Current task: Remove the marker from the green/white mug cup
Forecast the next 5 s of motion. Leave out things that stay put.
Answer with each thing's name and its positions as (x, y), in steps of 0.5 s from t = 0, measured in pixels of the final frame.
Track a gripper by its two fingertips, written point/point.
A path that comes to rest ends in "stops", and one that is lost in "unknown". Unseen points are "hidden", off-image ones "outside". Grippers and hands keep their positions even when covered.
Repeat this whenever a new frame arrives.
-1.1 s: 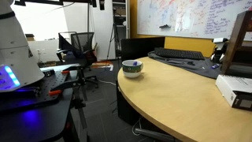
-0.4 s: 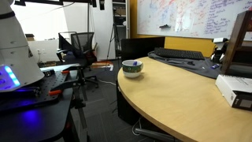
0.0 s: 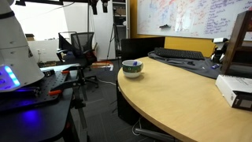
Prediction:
gripper: (106, 13)/(96, 14) (118, 23)/(104, 27) (129, 30)/(114, 34) (130, 31)/(115, 34) (131, 42)/(117, 45) (134, 52)/(123, 54) (133, 59)/(124, 60) (136, 62)/(128, 63) (138, 65)/(131, 66) (136, 66)/(134, 67) (136, 60)/(134, 60)

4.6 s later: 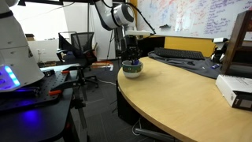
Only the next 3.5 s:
blue-capped marker: (133, 66) (136, 63) (138, 60) (144, 59) (153, 58) (161, 62) (167, 69) (173, 77)
gripper: (136, 66)/(133, 66) (137, 58)/(134, 58) (140, 57)/(137, 58) (141, 58)/(138, 58) (154, 56)/(151, 57) (162, 60)/(159, 61) (166, 69)/(161, 70) (165, 54)/(151, 56)

